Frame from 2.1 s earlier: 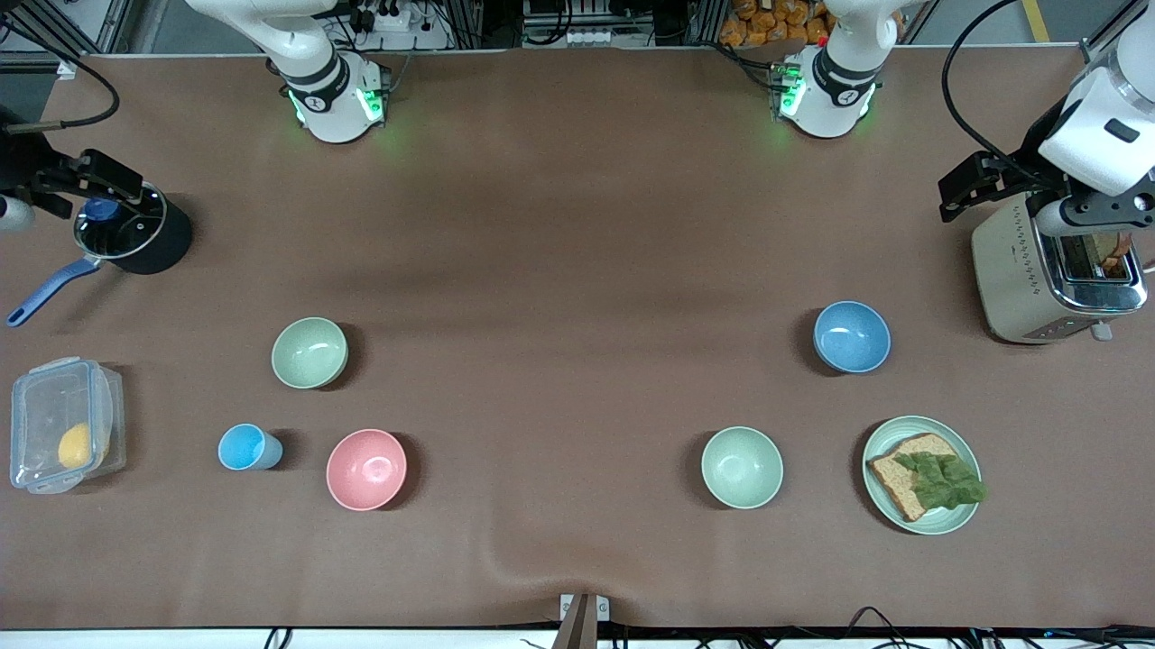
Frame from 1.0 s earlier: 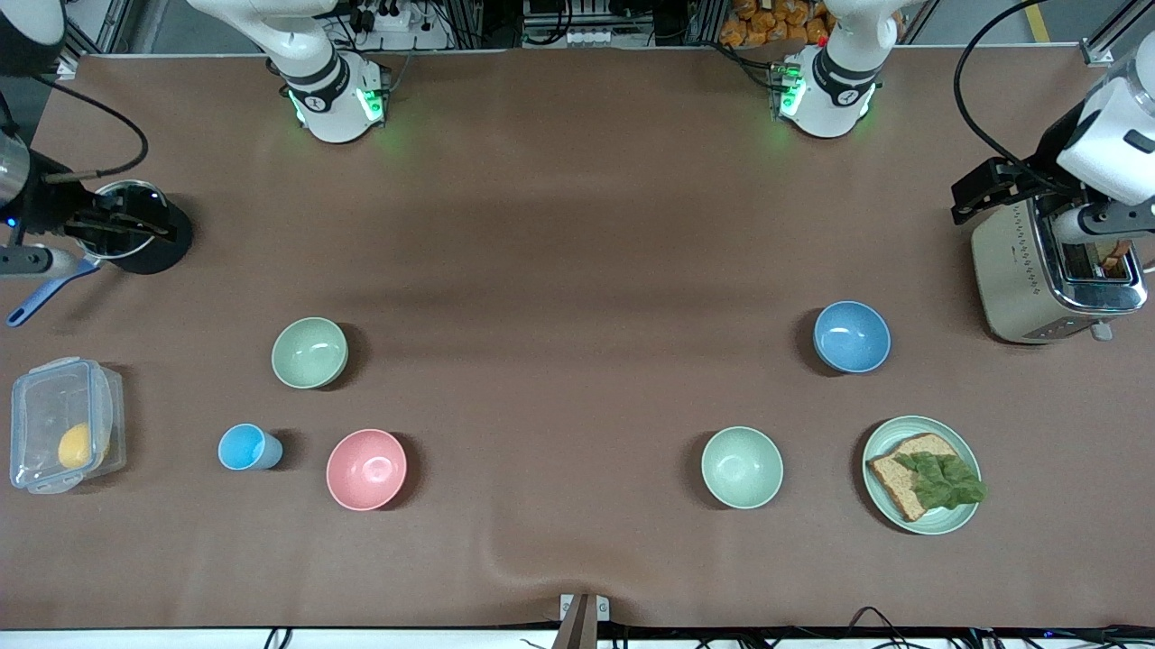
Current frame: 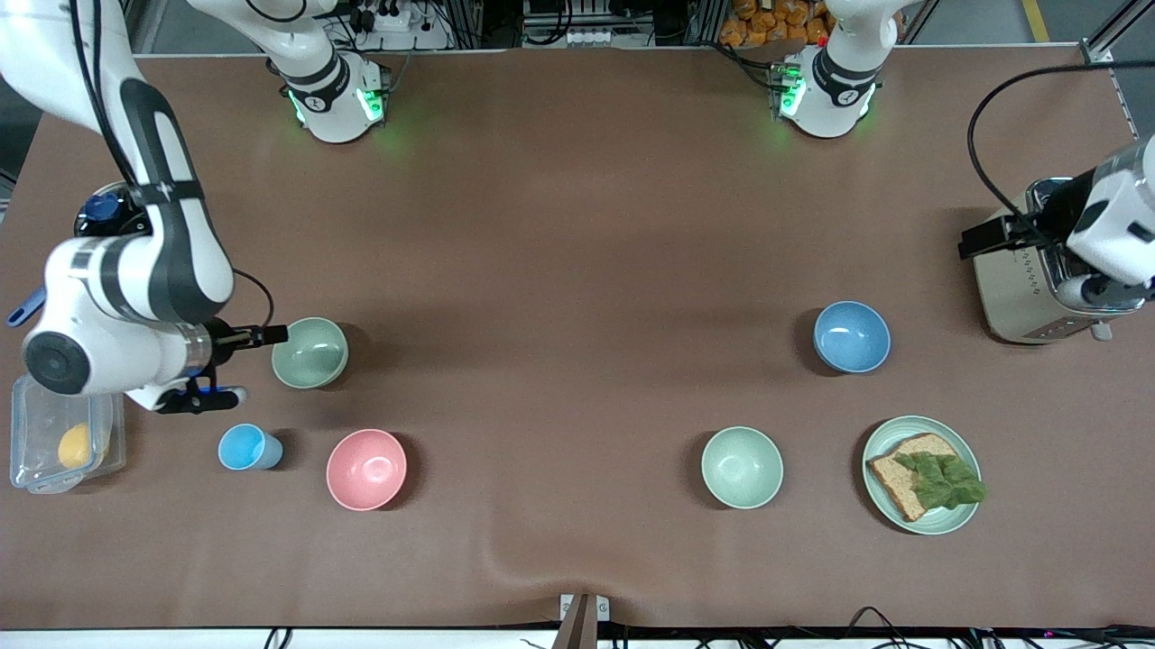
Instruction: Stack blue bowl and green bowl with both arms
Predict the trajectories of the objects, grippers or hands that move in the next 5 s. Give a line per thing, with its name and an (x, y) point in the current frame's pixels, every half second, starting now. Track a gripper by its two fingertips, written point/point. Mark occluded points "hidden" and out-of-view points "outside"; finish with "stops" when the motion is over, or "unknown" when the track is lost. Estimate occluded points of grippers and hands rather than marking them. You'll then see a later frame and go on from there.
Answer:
green bowl: (309, 353) (309, 353) (309, 353) (314, 349) (335, 335) (379, 329) (451, 331) (501, 339) (552, 348) (587, 353) (587, 353)
blue bowl: (852, 337) (852, 337) (852, 337) (852, 337) (852, 337) (852, 337) (851, 337) (848, 337) (845, 337) (839, 339) (823, 346)
robot's left gripper: (963, 254)/(1031, 244) (912, 296)/(969, 287) (890, 310)/(942, 302) (875, 318)/(924, 310) (871, 327)/(919, 319) (861, 332)/(904, 323) (863, 331)/(892, 325) (865, 331)/(886, 327) (873, 330)/(876, 330) (877, 336)/(879, 336) (859, 337)/(861, 337)
robot's right gripper: (234, 336)/(284, 332) (260, 340)/(305, 337) (271, 345)/(312, 342) (286, 342)/(300, 341) (305, 337)/(307, 337) (354, 329)/(356, 329) (435, 325)/(438, 326) (528, 328)/(530, 328) (560, 331)/(562, 332) (560, 335)/(573, 342) (534, 336)/(565, 368)

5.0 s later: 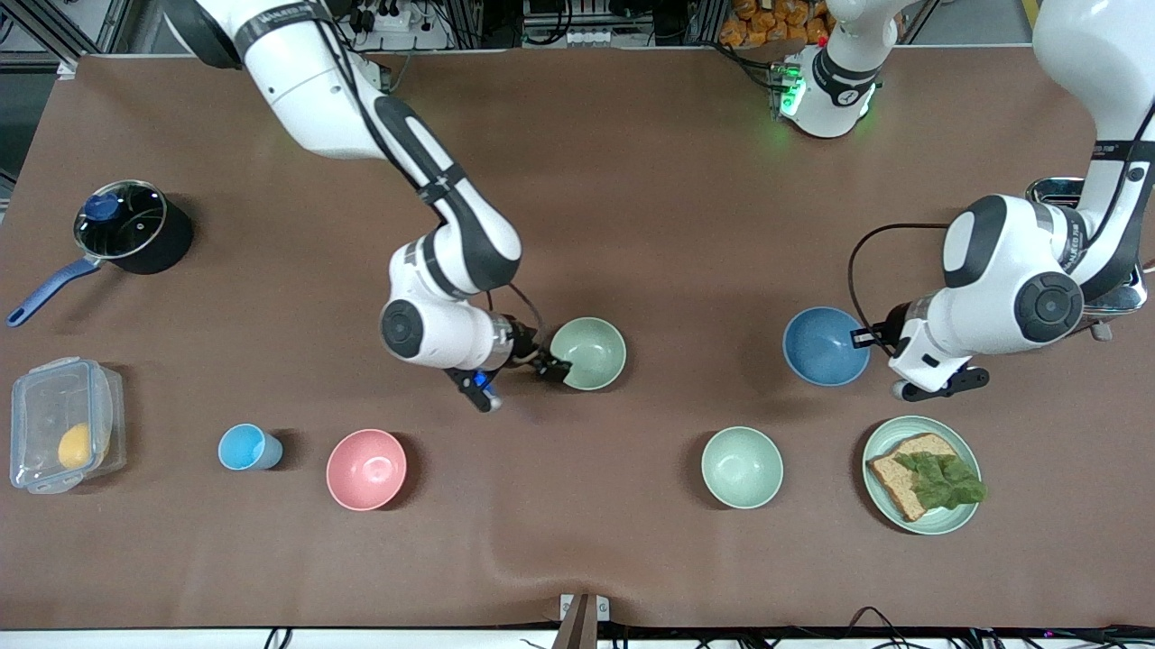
blue bowl: (827, 346) (761, 339) (708, 332) (655, 326) (610, 333) (593, 340) (589, 345) stops
robot's left gripper: (861, 337)/(864, 337) (795, 326)/(797, 325) (736, 309)/(739, 309) (687, 311)/(690, 310) (633, 311)/(635, 310) (621, 321)/(623, 319) (618, 326)/(620, 325) (616, 329)/(617, 328) (613, 331)/(615, 330) (611, 333)/(616, 330) (597, 355)/(631, 333)
robot's right gripper: (537, 335)/(569, 365) (516, 356)/(536, 399) (509, 366)/(525, 408) (526, 361)/(539, 403) (526, 355)/(542, 395) (526, 349)/(544, 389) (529, 348)/(549, 388) (530, 352)/(545, 395) (537, 351)/(551, 393) stops

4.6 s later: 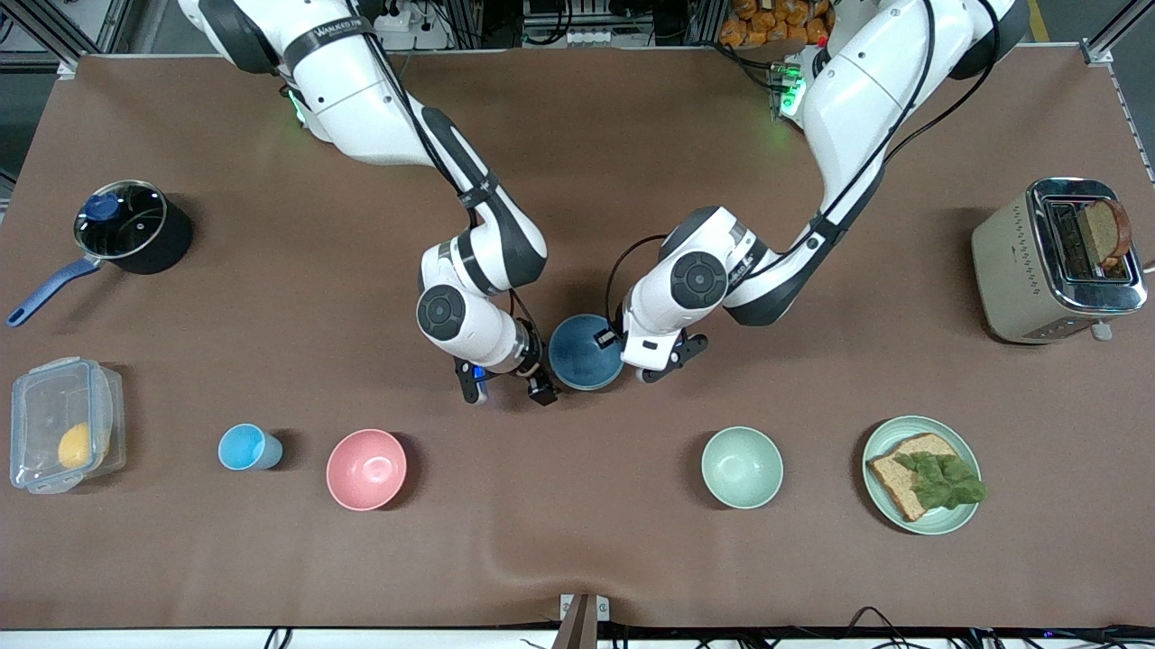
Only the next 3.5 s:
robot's left gripper: (609, 335)/(619, 329) (596, 360)/(634, 335) (673, 358)/(717, 325) (820, 279)/(883, 252) (946, 248)/(1020, 237) (953, 229)/(1030, 219) (953, 223)/(1029, 214) (945, 221)/(1021, 213)
robot's right gripper: (542, 349)/(556, 391) (543, 349)/(558, 391) (532, 353)/(552, 393) (477, 356)/(513, 384) (393, 354)/(440, 367) (243, 320)/(297, 320) (140, 263)/(203, 260) (122, 236)/(188, 236)

